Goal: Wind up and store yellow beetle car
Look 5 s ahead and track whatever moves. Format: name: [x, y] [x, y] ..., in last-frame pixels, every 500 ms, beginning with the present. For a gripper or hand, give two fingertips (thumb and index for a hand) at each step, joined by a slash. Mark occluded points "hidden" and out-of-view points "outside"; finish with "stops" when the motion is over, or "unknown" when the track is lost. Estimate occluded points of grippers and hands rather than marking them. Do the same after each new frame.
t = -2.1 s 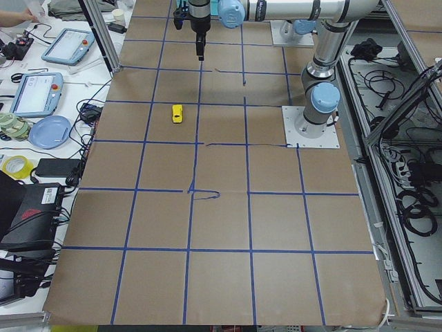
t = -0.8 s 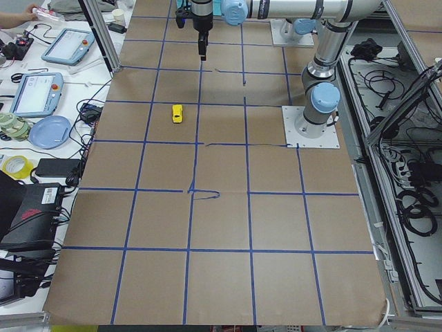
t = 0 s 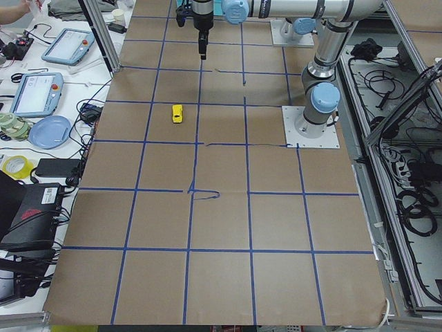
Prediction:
human hand: [26, 3]/[32, 6] [33, 8]/[38, 14] [38, 12]/[42, 20] [37, 12]/[42, 15] [36, 12]/[41, 4] [29, 7]/[35, 4] [23, 2]/[29, 5] outside outside outside outside
robot's left gripper: [204, 60]/[206, 46] [204, 60]/[205, 46] [202, 60]/[204, 46] [194, 68]/[190, 54] [199, 78]/[184, 67] [200, 87]/[181, 84] [191, 96]/[172, 93] [189, 104]/[171, 103] [187, 111]/[170, 111] [186, 113]/[172, 114] [179, 110]/[171, 110]

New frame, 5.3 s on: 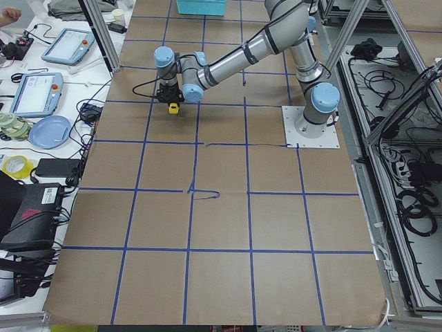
yellow beetle toy car: [174, 106] [177, 104] [179, 102] [181, 102] [179, 104] [179, 108] [178, 112] [177, 114] [176, 117] [178, 107] [182, 80]
human hand: [19, 16]/[21, 12] [20, 19]/[24, 17] [22, 22]/[26, 22] [23, 25]/[28, 26] stops
robot's left gripper: [179, 106]/[170, 105] [184, 101]/[176, 101] [186, 99]/[178, 99] [185, 101]/[178, 101] [185, 104]/[177, 104] [184, 109]/[176, 109] [183, 116]/[175, 116] [182, 121]/[174, 120] [181, 120]/[172, 119] [183, 117]/[166, 115] [177, 109]/[160, 103]

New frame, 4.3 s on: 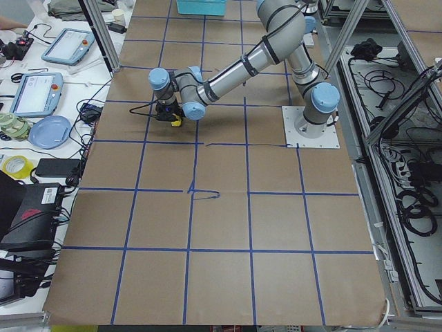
yellow beetle toy car: [176, 118] [180, 91] [184, 64] [187, 46] [189, 41] stops
robot's left gripper: [183, 118]/[168, 117] [180, 112]/[162, 109] [174, 100]/[160, 90] [178, 81]/[171, 67] [190, 58]/[187, 44] [200, 65]/[199, 50] [205, 69]/[207, 56] [208, 70]/[210, 57] stops
robot's right gripper: outside outside outside outside outside [198, 16]/[198, 6] [192, 29]/[189, 20] [195, 36]/[184, 30] [199, 40]/[184, 38] stops

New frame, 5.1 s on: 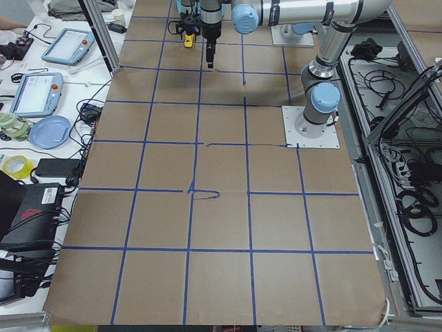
yellow beetle toy car: [189, 41] [187, 40] [182, 20] [177, 2] hidden hidden hidden hidden hidden hidden hidden
robot's right gripper: [196, 41]/[182, 40] [191, 42]/[184, 41] [182, 25]/[174, 23] outside outside outside [208, 1]/[202, 1] outside outside outside outside

